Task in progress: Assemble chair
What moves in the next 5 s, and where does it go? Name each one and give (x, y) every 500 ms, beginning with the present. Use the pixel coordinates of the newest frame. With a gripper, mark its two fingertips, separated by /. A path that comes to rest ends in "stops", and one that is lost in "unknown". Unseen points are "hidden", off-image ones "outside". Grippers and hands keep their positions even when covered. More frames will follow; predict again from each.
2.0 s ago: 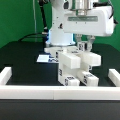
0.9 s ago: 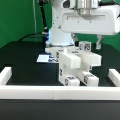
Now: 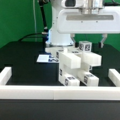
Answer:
gripper: (78, 47)/(98, 47) (77, 48)/(95, 47) (78, 48)/(92, 48) (81, 48)/(89, 48) (81, 48)/(89, 48) (81, 48)/(89, 49) (83, 48)/(89, 49) (84, 48)/(89, 49) (81, 47)/(94, 49) (79, 47)/(97, 48) (77, 47)/(97, 48)

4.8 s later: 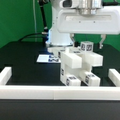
white tagged cube nut: (87, 47) (87, 47) (87, 47) (87, 47) (87, 47) (88, 47) (88, 47) (89, 47) (90, 47) stops
gripper: (78, 47)/(97, 48) (78, 47)/(98, 47) (78, 48)/(96, 47) (83, 47)/(92, 47) (83, 47)/(92, 48) (84, 47)/(92, 48) (85, 47)/(91, 48) (86, 47)/(91, 48) (84, 46)/(93, 49) (81, 47)/(98, 49) (80, 47)/(100, 48)

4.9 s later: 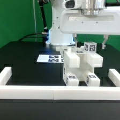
gripper: (80, 47)/(100, 48) (80, 48)/(100, 48) (80, 48)/(98, 48) (84, 48)/(93, 48) (84, 48)/(93, 48) (84, 48)/(94, 48) (78, 47)/(98, 48) (84, 36)/(104, 36) (92, 34)/(111, 33) (95, 35)/(114, 35) (102, 45)/(119, 46)

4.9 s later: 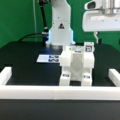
white chair assembly: (77, 64) (77, 64) (77, 64) (77, 64) (77, 65) (77, 65) (72, 67) (71, 68) (70, 68) stops
white tagged cube nut: (89, 48) (89, 48) (89, 48) (89, 48) (89, 48) (88, 48) (83, 48) (83, 50) stops
gripper: (102, 44)/(119, 44) (104, 51)/outside (105, 52)/outside (102, 53)/(118, 55) (95, 54)/(111, 55) (90, 54)/(106, 55) (87, 54)/(104, 55) (82, 56)/(99, 58) (85, 55)/(102, 57) (88, 53)/(105, 55) (88, 54)/(104, 55)

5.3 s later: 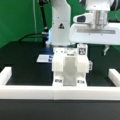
white tagged cube nut: (88, 65) (88, 65) (88, 65) (88, 65) (88, 65) (88, 65) (88, 65) (88, 65) (88, 65) (89, 65) (90, 63)
gripper: (85, 54)/(101, 55) (78, 55)/(95, 56) (79, 55)/(96, 56) (81, 57)/(97, 59) (81, 61)/(98, 62) (80, 63)/(96, 65) (79, 64)/(95, 66) (80, 64)/(96, 66) (81, 64)/(96, 66) (85, 65)/(92, 66) (85, 64)/(92, 65)

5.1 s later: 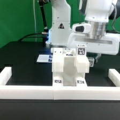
white tagged cube nut: (90, 62) (91, 50) (86, 38) (78, 34) (70, 32) (68, 32) (58, 35) (57, 36) (58, 40) (58, 44) (58, 45)
gripper: (86, 62)/(93, 63) (89, 48)/(96, 48) (82, 38)/(89, 38) (76, 35)/(84, 35) (65, 33)/(73, 33) (63, 33)/(72, 32) (52, 36)/(61, 35) (51, 37)/(60, 37) (50, 43)/(59, 43) (52, 45)/(61, 45) (52, 46)/(61, 46)

